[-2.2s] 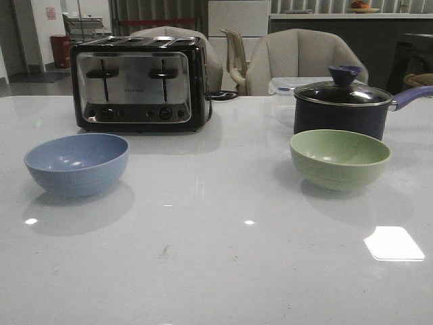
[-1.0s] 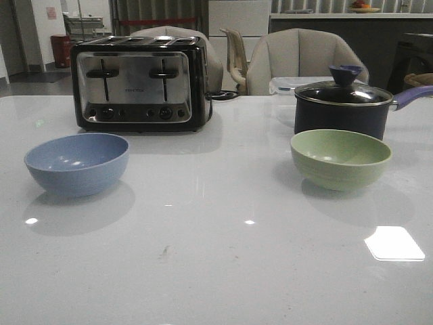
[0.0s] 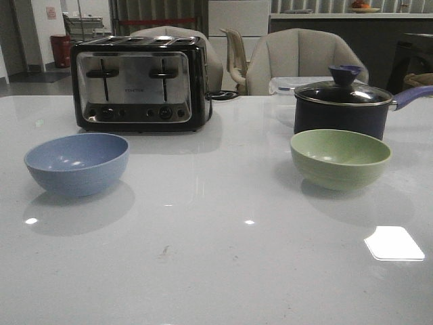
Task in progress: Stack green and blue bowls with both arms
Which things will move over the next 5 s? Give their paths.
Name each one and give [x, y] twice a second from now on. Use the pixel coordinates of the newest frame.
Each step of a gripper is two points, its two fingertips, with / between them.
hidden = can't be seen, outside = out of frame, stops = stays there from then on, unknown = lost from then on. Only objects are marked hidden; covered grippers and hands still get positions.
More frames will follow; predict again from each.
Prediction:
green bowl: [340, 160] [340, 160] [340, 160] [340, 160] [341, 158] [293, 139] [233, 169] [205, 207] stops
robot's right gripper: outside outside outside [379, 149]/[423, 155] [381, 160]/[395, 163] [346, 109]/[360, 110] [242, 169]/[254, 166] [231, 187]/[258, 180] [252, 62]/[286, 58] [431, 44]/outside outside

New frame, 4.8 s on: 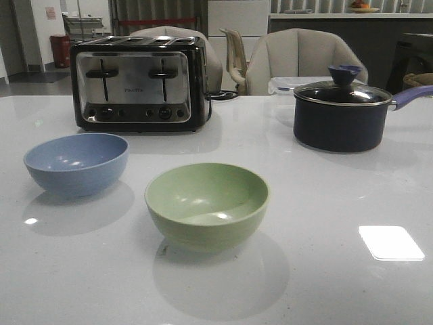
blue bowl: [76, 165] [76, 165] [76, 165] [76, 165] [67, 152] [119, 137] [186, 122] [204, 154] [207, 182] [206, 190] [206, 190]
robot's left gripper: outside outside outside/[23, 134] [24, 171]/[55, 174] [34, 160]/[43, 161] [38, 45]/[47, 44] [152, 101]/[161, 101] [173, 153]/[181, 154] [173, 177]/[183, 179] [166, 161]/[193, 163] [96, 69]/[122, 69]

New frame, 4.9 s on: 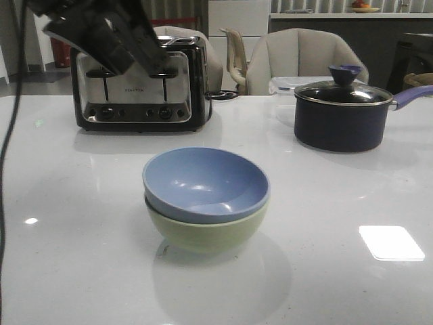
robot's left gripper: [125, 79]/[152, 79] outside outside outside outside outside outside outside outside outside outside

